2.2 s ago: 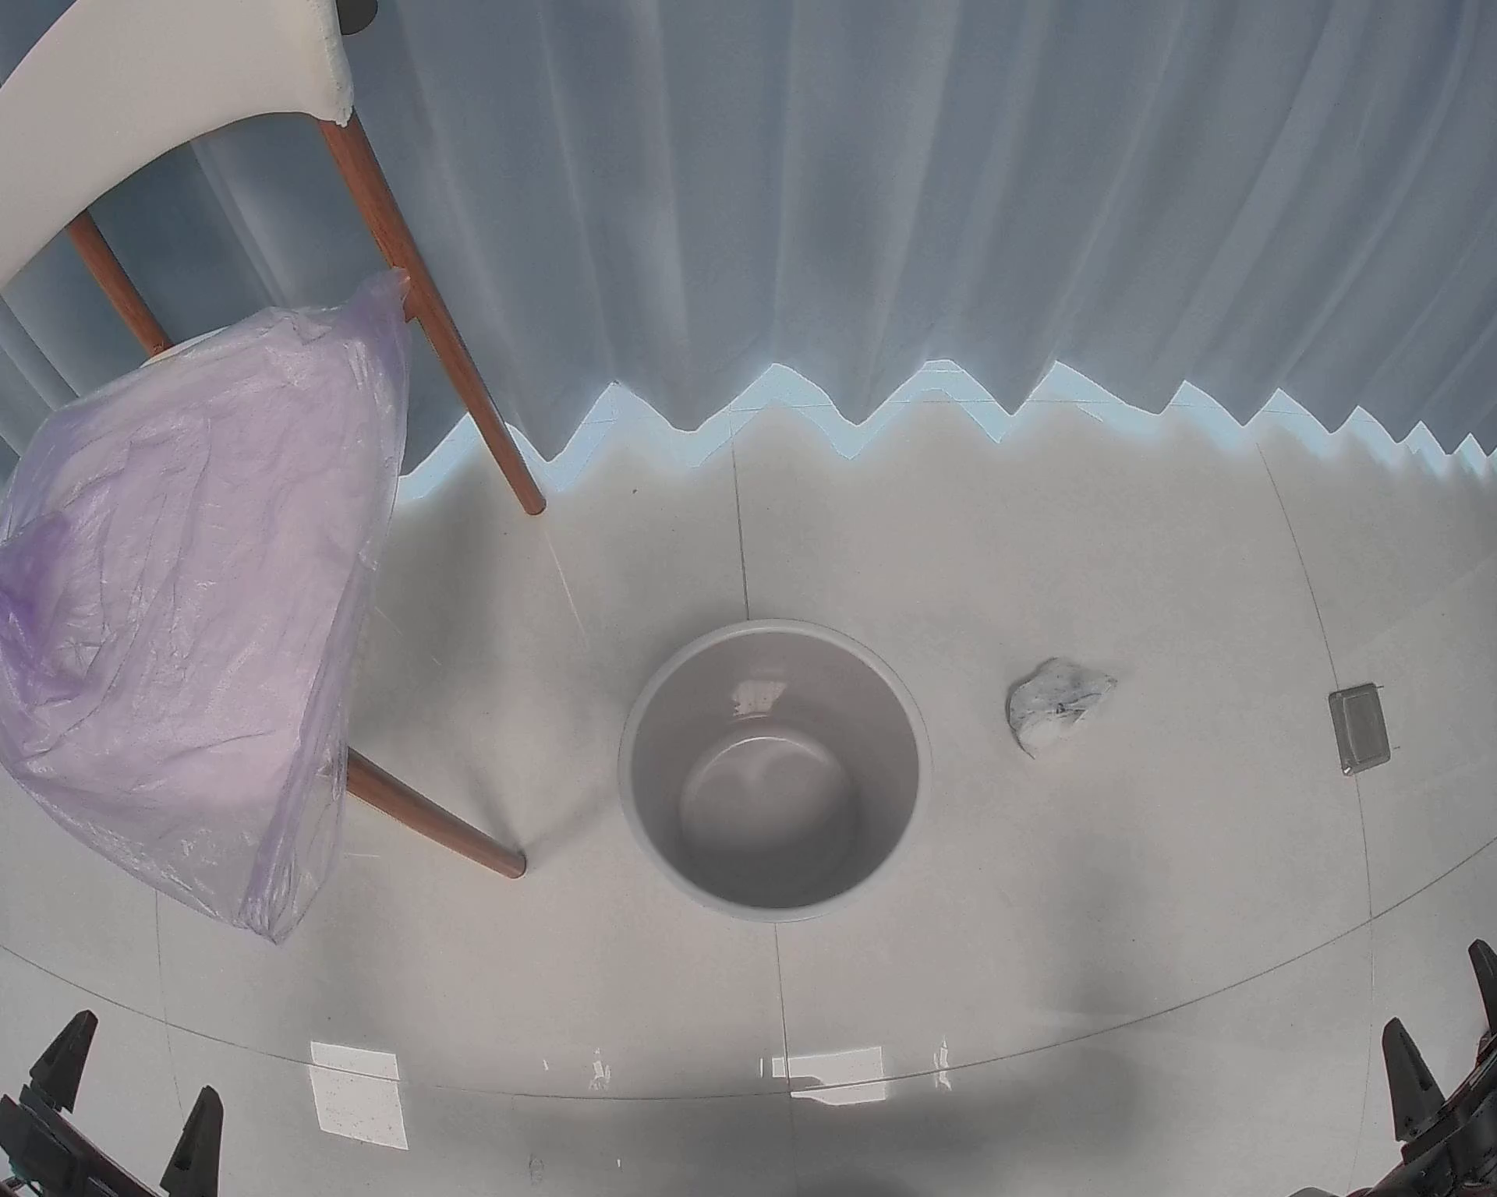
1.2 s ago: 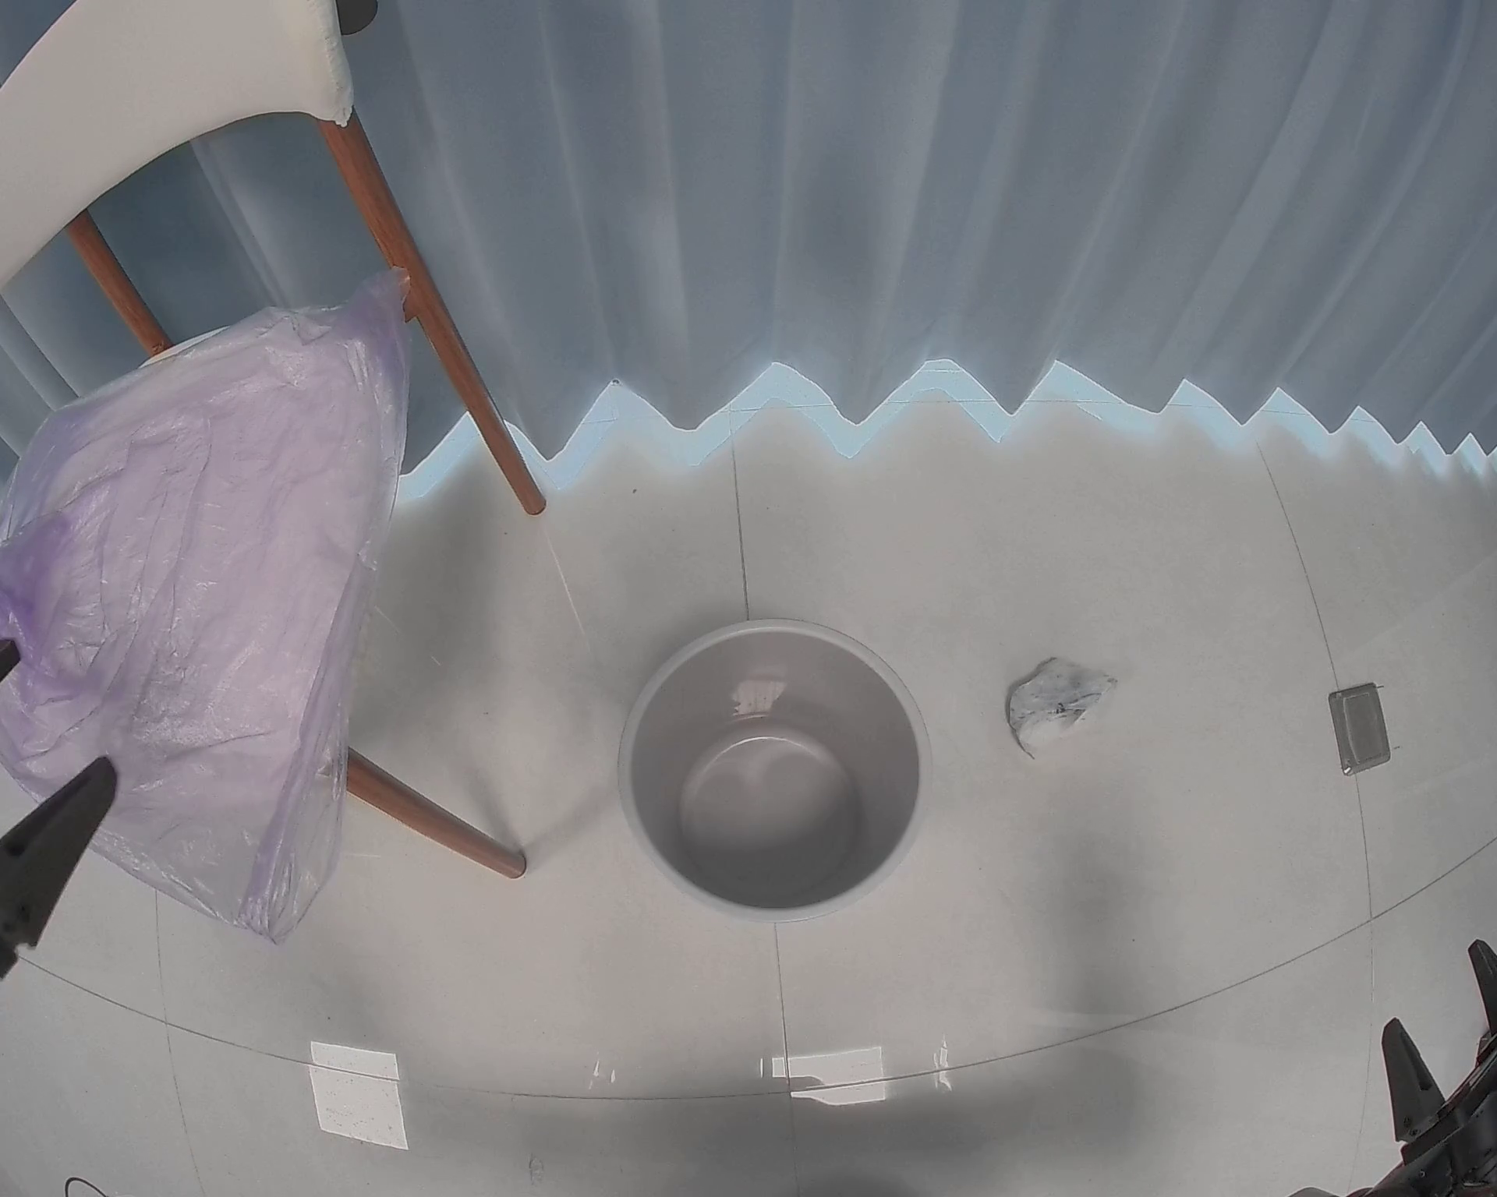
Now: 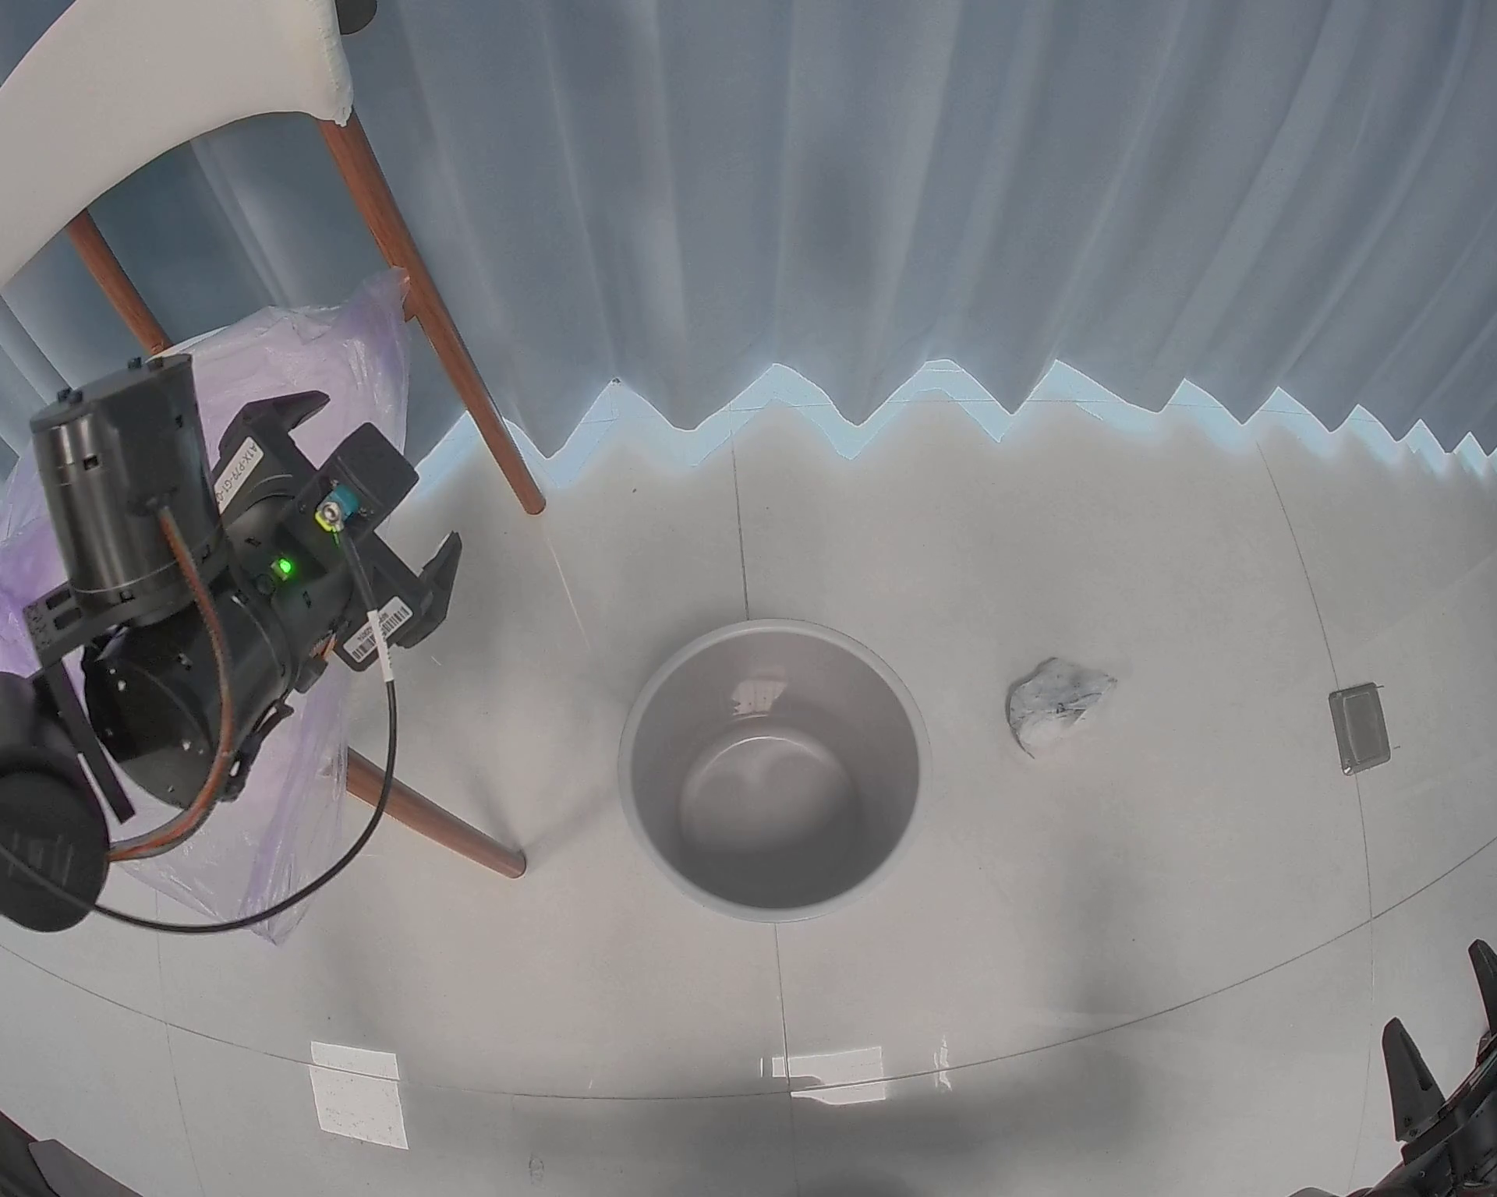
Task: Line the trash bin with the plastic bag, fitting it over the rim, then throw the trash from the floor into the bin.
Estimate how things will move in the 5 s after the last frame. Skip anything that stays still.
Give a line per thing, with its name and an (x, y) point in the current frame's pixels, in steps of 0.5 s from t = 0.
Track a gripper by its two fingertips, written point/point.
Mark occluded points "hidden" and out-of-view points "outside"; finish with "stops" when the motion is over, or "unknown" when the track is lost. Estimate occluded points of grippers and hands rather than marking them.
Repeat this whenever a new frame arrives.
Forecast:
purple plastic bag: (206, 598) (206, 598) (207, 597) (203, 600) (278, 625) (374, 655) (500, 682) (574, 678) (681, 692) (801, 710) (873, 713)
robot's left gripper: (322, 409)/(444, 542) (306, 467)/(414, 580) (310, 497)/(412, 605) (337, 543)/(343, 549) (408, 559)/(416, 564) (524, 622)/(535, 626) (646, 775)/(656, 784) (735, 677)/(746, 680) (874, 796)/(885, 803) (1068, 698)/(1080, 702) (1140, 647)/(1150, 649)

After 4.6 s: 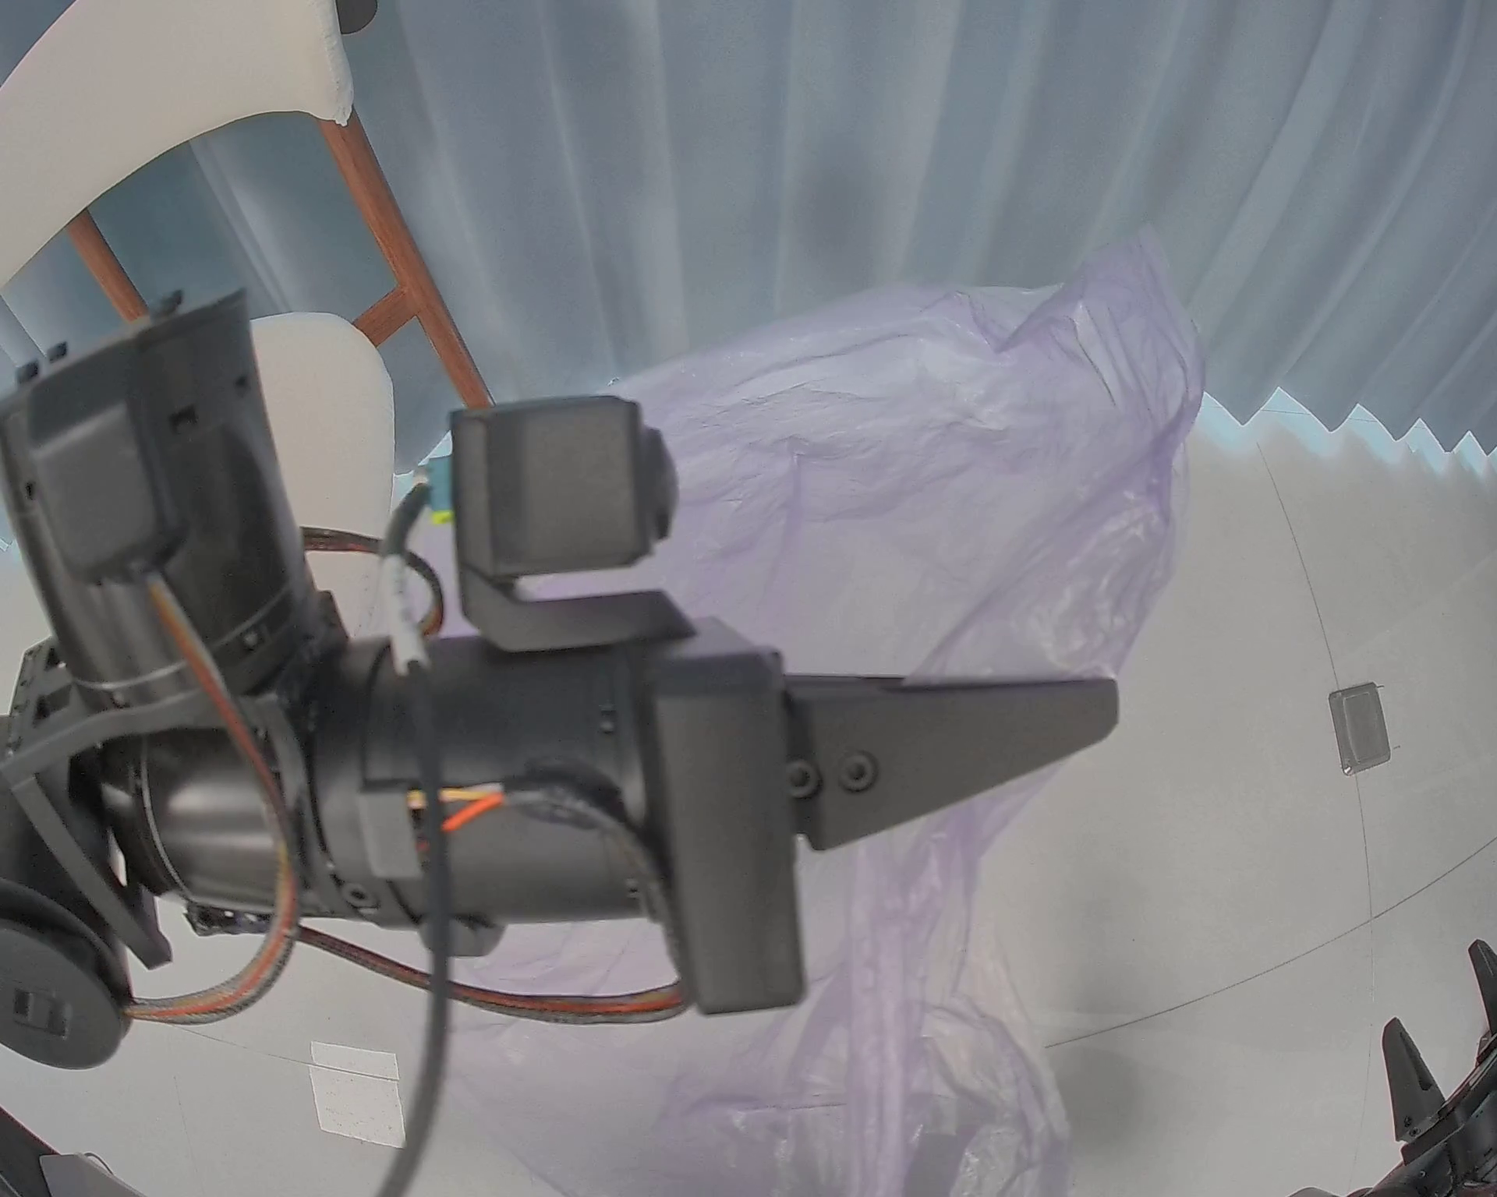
purple plastic bag: (830, 713) (884, 713) (814, 709) (766, 702) (733, 694) (660, 676) (674, 725) (678, 704) (683, 689) stops
robot's left gripper: (1102, 697)/(1114, 700) (1088, 640)/(1098, 641) (889, 529)/(895, 529) (676, 598)/(682, 600) (613, 589)/(620, 590) (508, 561)/(515, 562) (609, 610)/(616, 611) (617, 563)/(624, 563) (632, 539)/(640, 540) stops
robot's right gripper: (1388, 1031)/(1467, 956) (1388, 1031)/(1467, 956) (1388, 1031)/(1467, 956) (1388, 1031)/(1467, 956) (1388, 1031)/(1467, 956) (1388, 1032)/(1466, 956) (1446, 980)/outside (1363, 931)/(1387, 891) (1128, 1126)/(1166, 1063) (888, 1115)/(952, 1053) (720, 1059)/(811, 1017)

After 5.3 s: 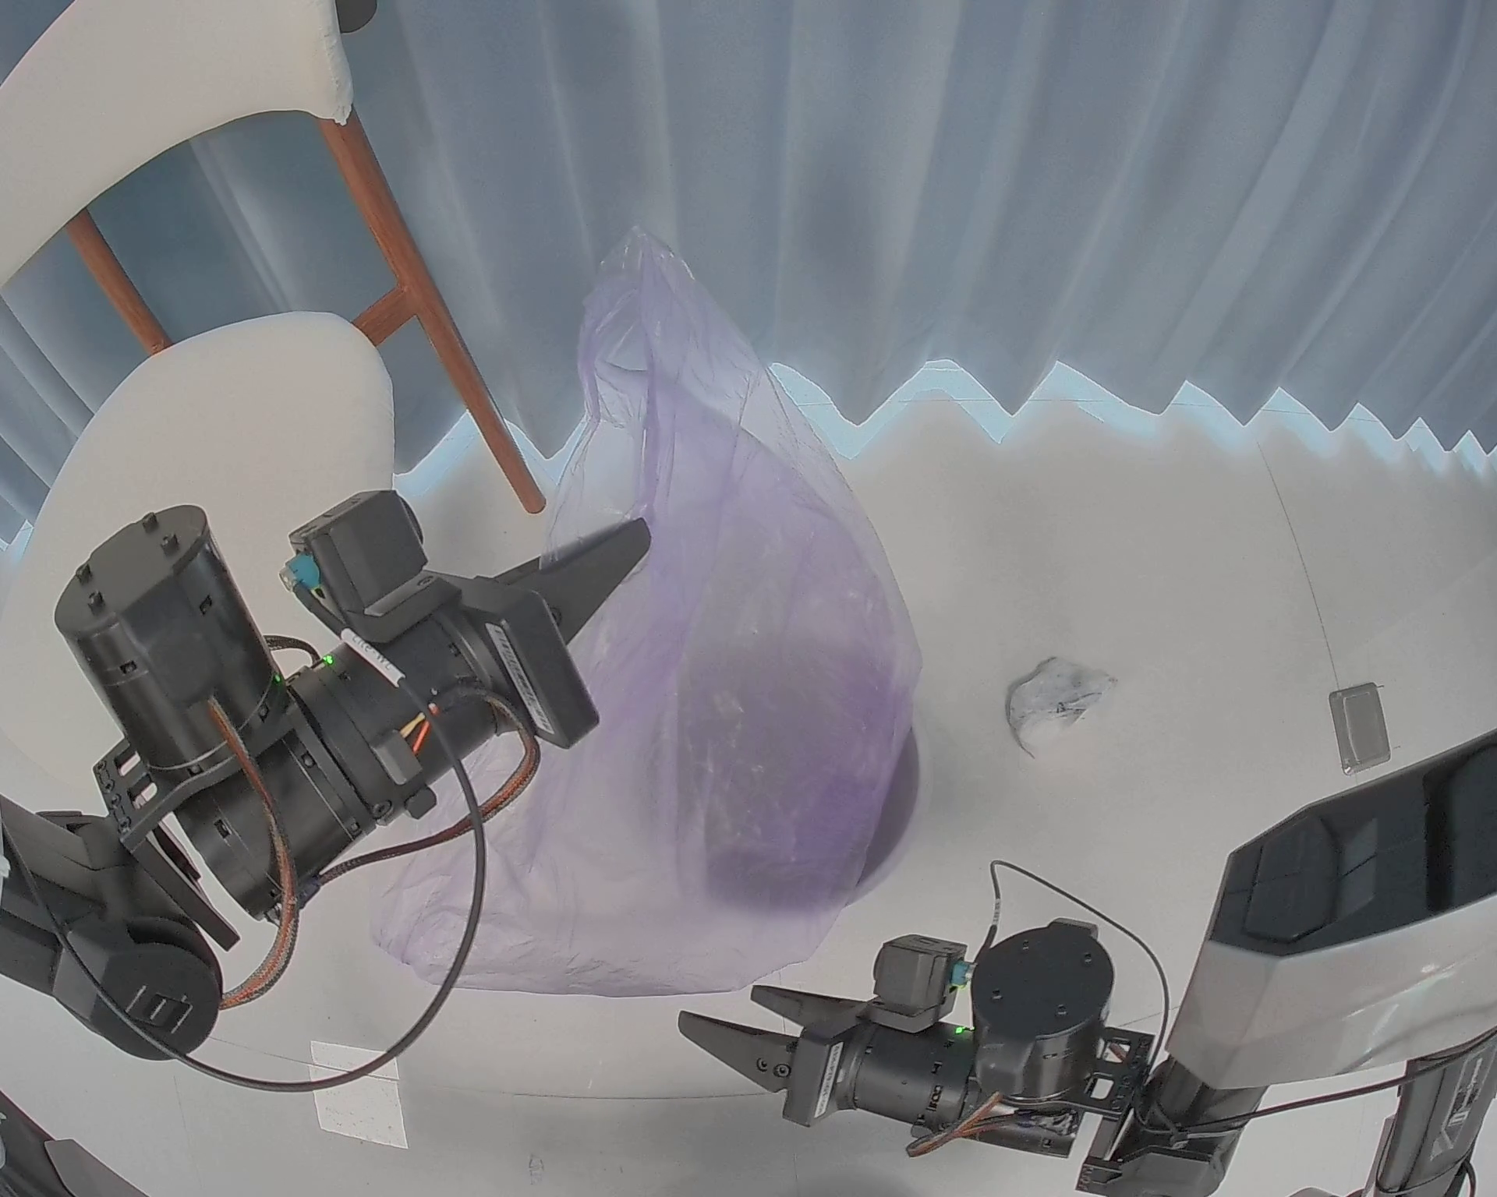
purple plastic bag: (685, 680) (696, 654) (719, 601) (717, 612) (705, 656) (718, 661) (724, 669) (719, 673) (725, 693) (730, 713) (735, 729)
robot's left gripper: (632, 534)/(639, 534) (640, 536)/(647, 536) (641, 568)/(648, 569) (638, 627)/(646, 628) (632, 650)/(640, 652) (677, 710)/(685, 712) (719, 762)/(727, 766) (718, 756)/(727, 759) (674, 722)/(682, 725) (676, 740)/(683, 743) (683, 768)/(690, 770)
robot's right gripper: (686, 1028)/(756, 1006) (655, 966)/(661, 965) (707, 737)/(712, 738) (663, 814)/(668, 814) (738, 968)/(744, 968) (930, 757)/(935, 759) (922, 526)/(926, 528) (794, 608)/(798, 610) (734, 789)/(740, 790) (804, 711)/(808, 712) (886, 625)/(891, 627)

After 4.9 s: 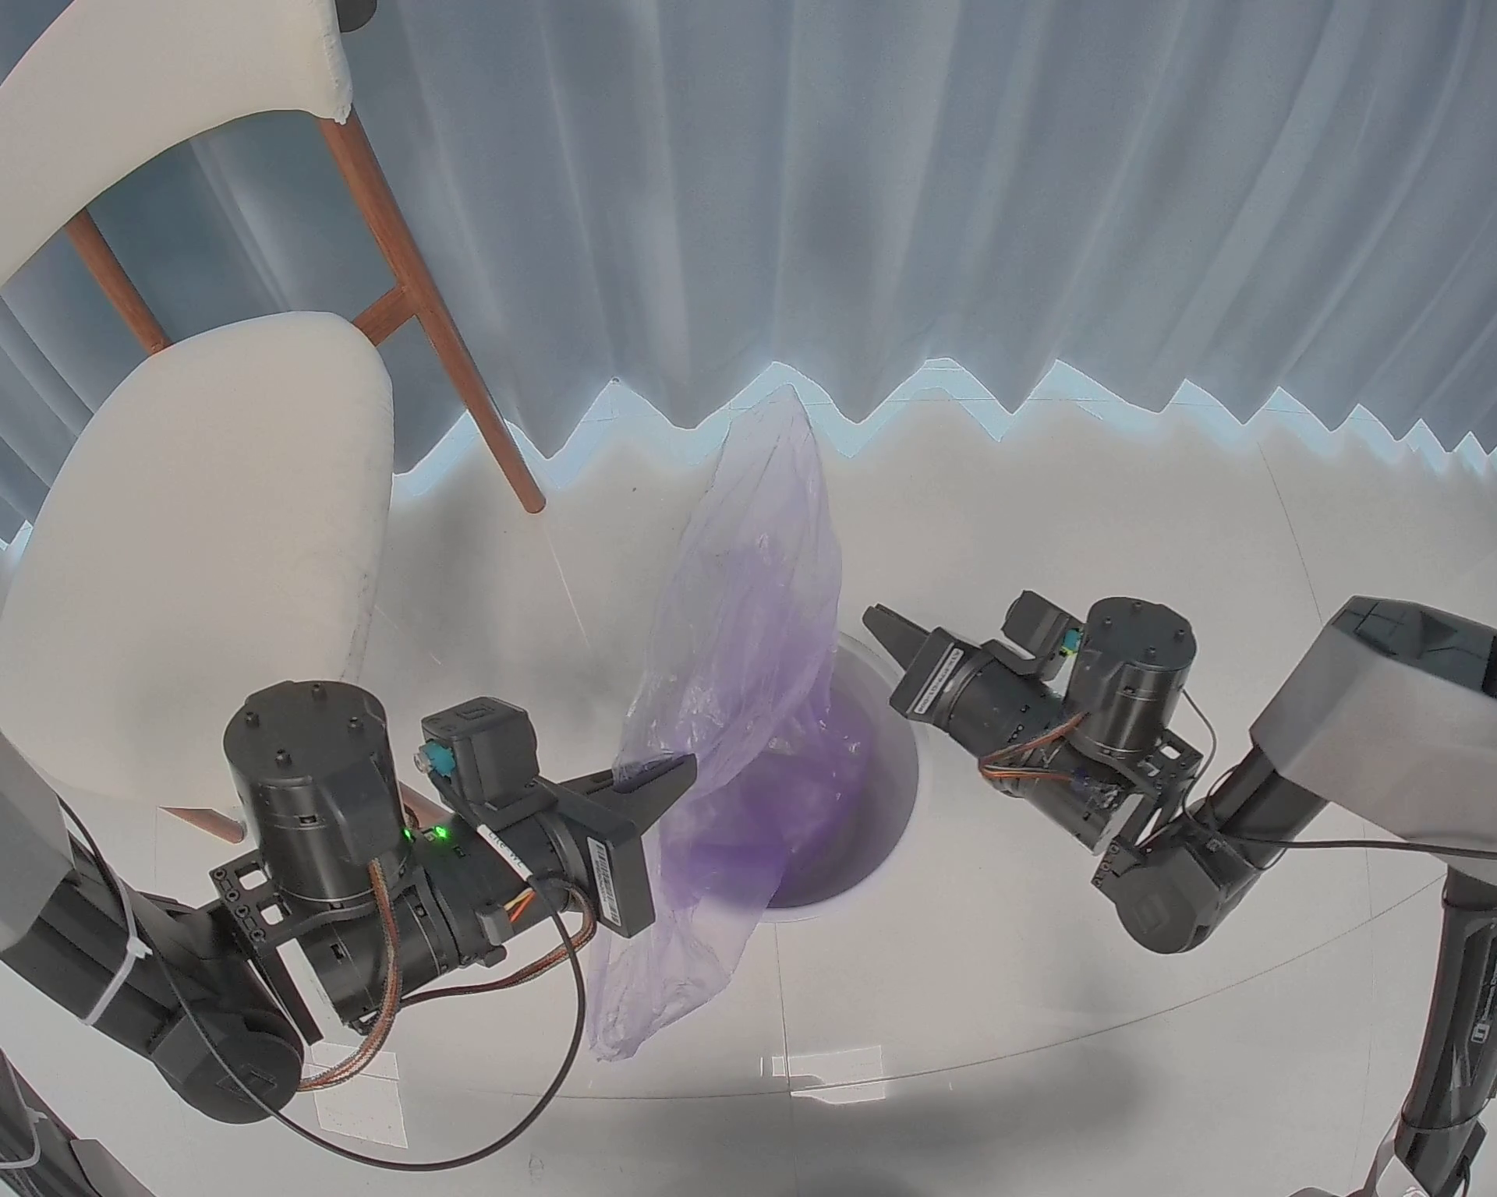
purple plastic bag: (734, 729) (739, 729) (756, 751) (784, 763) (799, 763) (803, 755) (809, 748) (821, 760) (835, 751) stops
robot's left gripper: (682, 763)/(689, 766) (675, 748)/(683, 753) (705, 819)/(712, 825) (748, 867)/(755, 873) (755, 878)/(761, 885) (739, 846)/(746, 852) (735, 836)/(742, 843) (746, 855)/(753, 862) (659, 777)/(798, 879) (588, 805)/(711, 902) (601, 858)/(714, 945)
robot's right gripper: (869, 625)/(874, 626) (946, 634)/(951, 635) (870, 649)/(937, 682) (867, 641)/(957, 685) (865, 659)/(961, 699) (867, 680)/(966, 717) (895, 689)/(949, 709) (924, 702)/(930, 704) (956, 678)/(961, 680) (966, 664)/(971, 667) (966, 663)/(971, 665)

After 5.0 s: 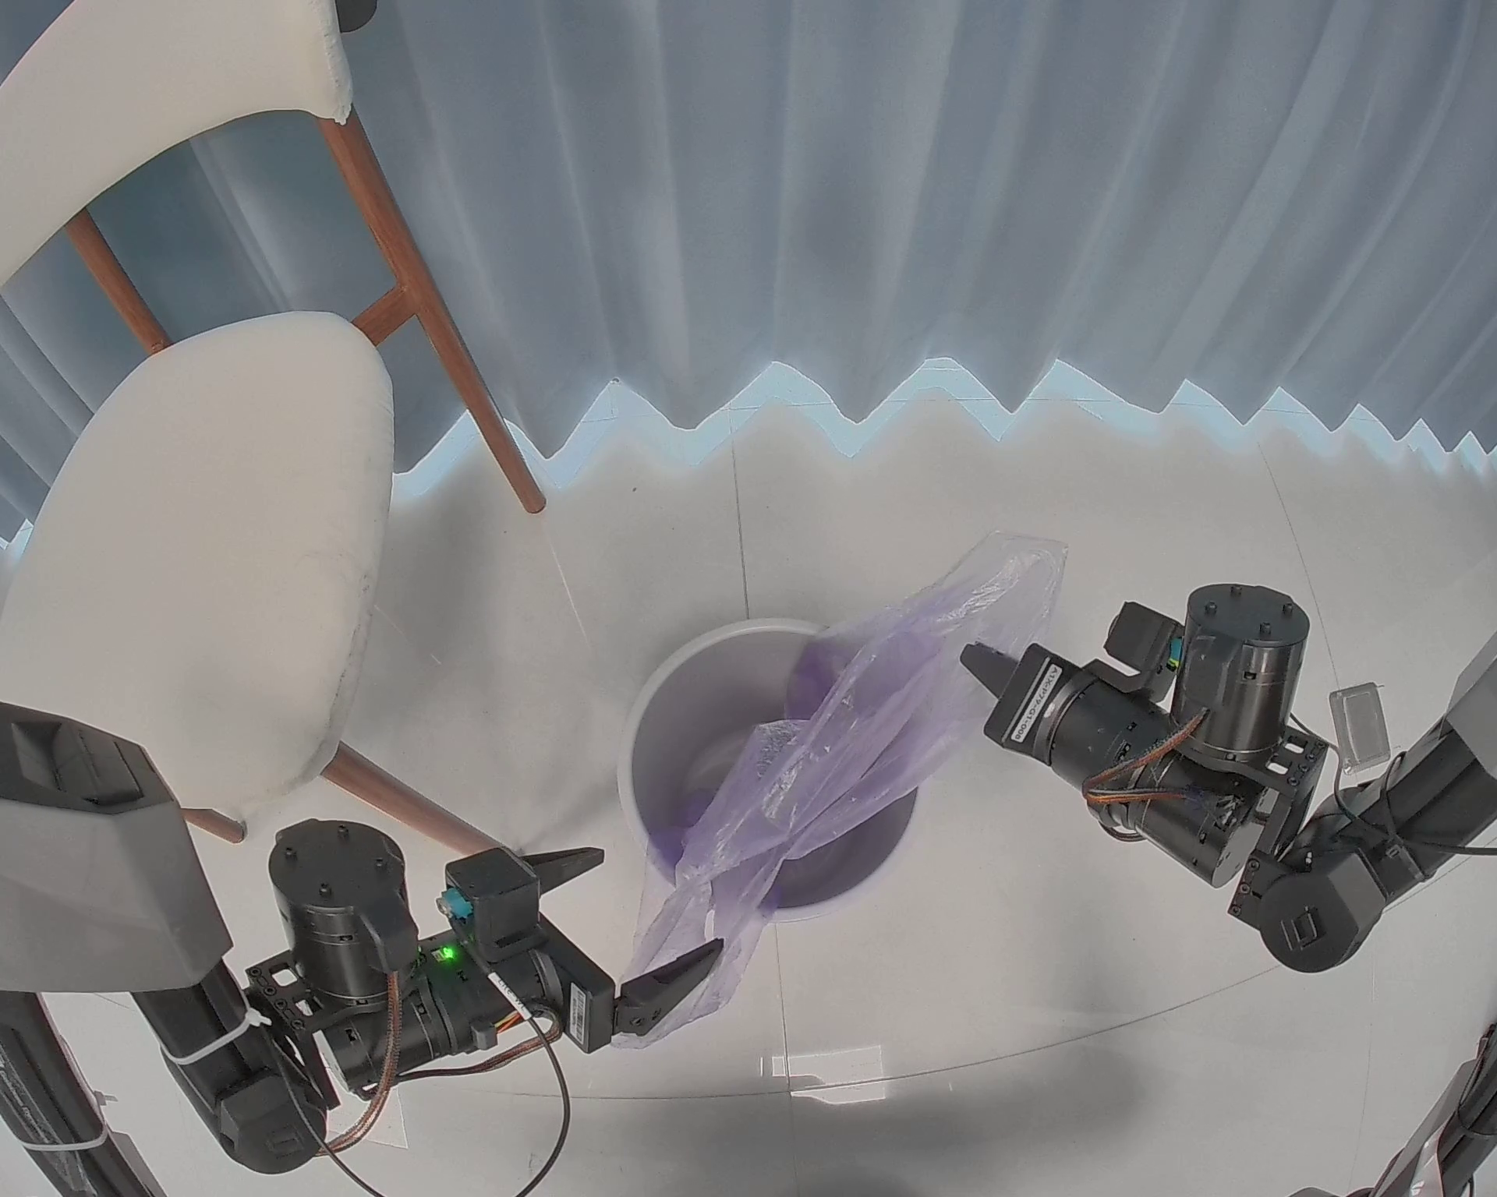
purple plastic bag: (835, 751) (835, 751) (830, 743) (805, 703) (805, 711) (812, 731) (812, 739) (803, 747) (797, 752) (798, 753) (774, 766)
white chair with wooden legs: (220, 444) (220, 444) (220, 444) (220, 444) (213, 474) (203, 511) (197, 538) (189, 539) (185, 539) (192, 532) (176, 528)
robot's left gripper: (601, 858)/(714, 945) (606, 885)/(714, 968) (652, 851)/(657, 854) (620, 678)/(626, 679) (602, 754)/(608, 757) (624, 700)/(631, 701) (594, 687)/(600, 687) (572, 702)/(578, 702) (556, 699)/(562, 699) (565, 718)/(571, 718) (478, 675)/(483, 675)
robot's right gripper: (966, 663)/(971, 665) (967, 661)/(973, 663) (978, 643)/(984, 645) (985, 676)/(990, 678) (995, 774)/(1000, 774) (1016, 723)/(1020, 724) (1016, 677)/(1021, 678) (1026, 682)/(1030, 684) stops

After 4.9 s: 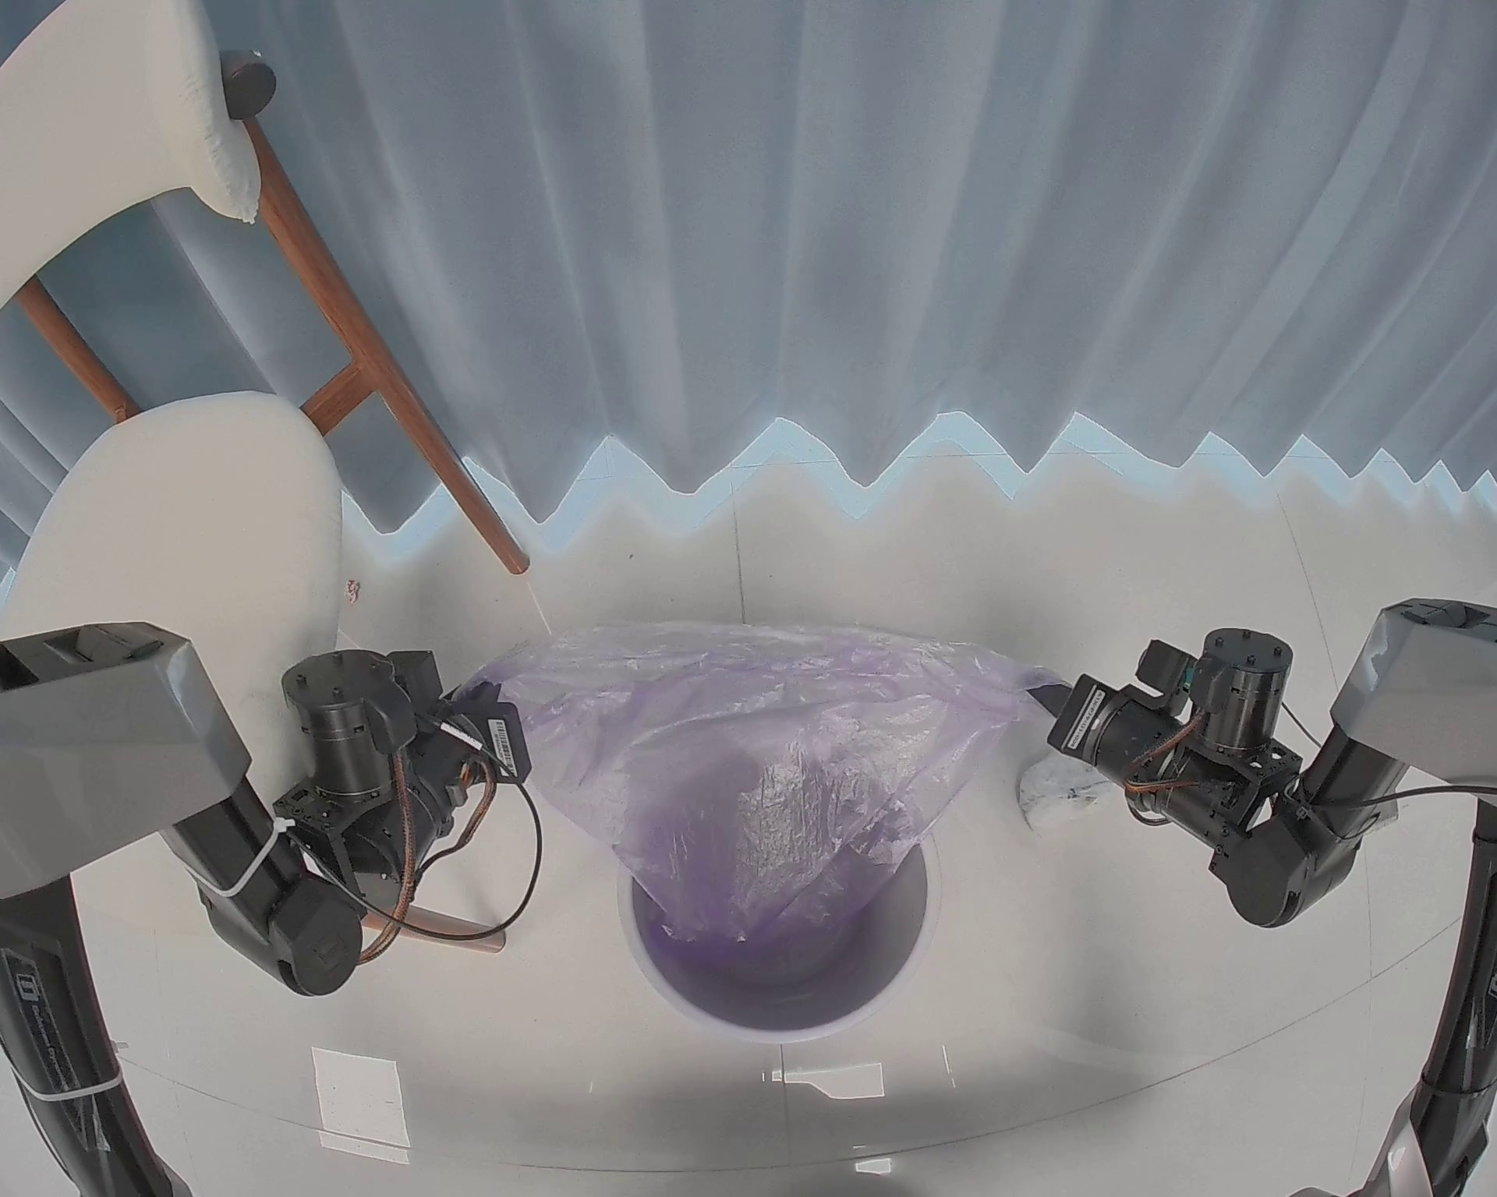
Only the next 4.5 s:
purple plastic bag: (772, 765) (781, 773) (790, 781) (797, 787) (794, 783) (793, 779) (793, 779) (794, 780) (790, 784) (787, 770)
robot's left gripper: (487, 680)/(493, 680) (549, 705)/(555, 706) (595, 766)/(600, 766) (575, 763)/(580, 762) (535, 777)/(626, 777) (531, 751)/(650, 765) (583, 778)/(697, 830) (590, 763)/(701, 812) (639, 838)/(646, 842) (643, 837)/(648, 841)
robot's right gripper: (1025, 688)/(1029, 689) (1033, 684)/(1036, 685) (1054, 699)/(1058, 701) (1038, 735)/(1042, 737) (1002, 751)/(1035, 760) (977, 763)/(1052, 782) (979, 762)/(1056, 778) (981, 746)/(1059, 761) (980, 741)/(1057, 755) (984, 728)/(1061, 743)

